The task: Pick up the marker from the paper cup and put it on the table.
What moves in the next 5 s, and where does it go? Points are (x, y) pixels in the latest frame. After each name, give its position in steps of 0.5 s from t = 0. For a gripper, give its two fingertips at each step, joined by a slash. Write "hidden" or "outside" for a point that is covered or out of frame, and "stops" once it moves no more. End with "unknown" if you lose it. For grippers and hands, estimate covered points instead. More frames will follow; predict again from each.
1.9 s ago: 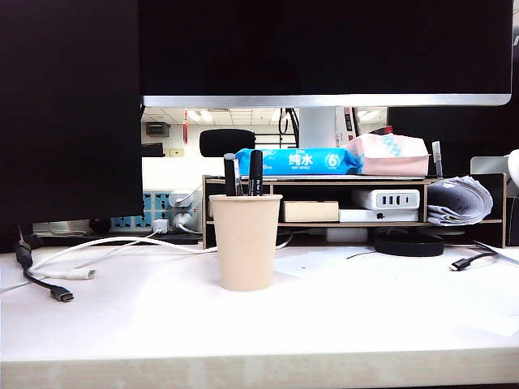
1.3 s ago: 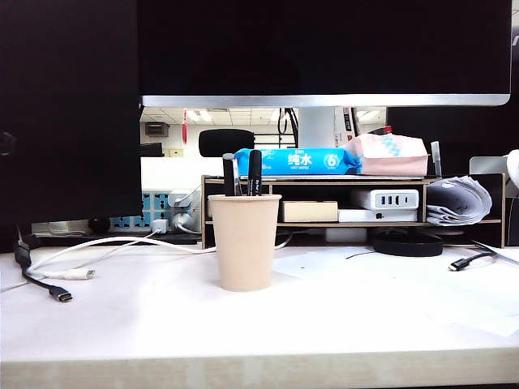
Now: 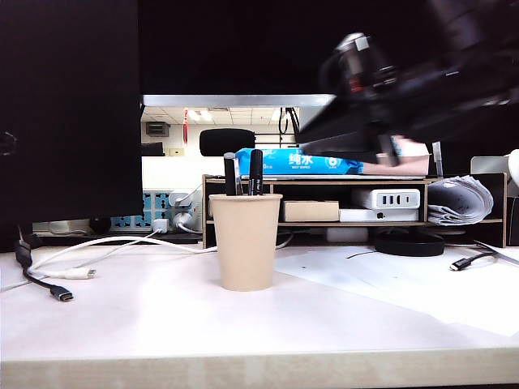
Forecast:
black marker: (254, 211) (254, 211) (254, 211) (254, 211) (253, 211) (252, 210) (253, 206) (251, 156) (328, 146) (357, 198) (323, 244)
black pen with silver top: (234, 217) (234, 217) (234, 217) (234, 217) (231, 217) (224, 215) stops
robot's right gripper: (295, 142)/(301, 152) (255, 139)/(275, 159) (252, 154)/(271, 171) (248, 155)/(264, 169) (245, 152)/(254, 161) (245, 162)/(257, 173) (246, 164)/(252, 170) (244, 138)/(248, 144) (332, 85)/(336, 91) (355, 187)/(359, 195) (335, 221)/(339, 229)

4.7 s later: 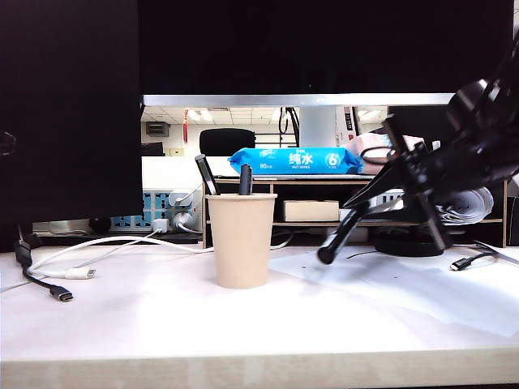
black marker: (345, 229) (307, 255) (291, 264) stops
robot's left gripper: (13, 140)/(13, 140) (13, 140)/(13, 140) (13, 140)/(13, 140) (13, 140)/(13, 140) outside outside outside stops
robot's right gripper: (345, 208)/(348, 216) (333, 223)/(341, 239) (330, 218)/(331, 223) (367, 159)/(367, 159) (448, 72)/(448, 72) (470, 84)/(470, 84) (496, 135)/(496, 135) (487, 147)/(487, 147) outside outside outside

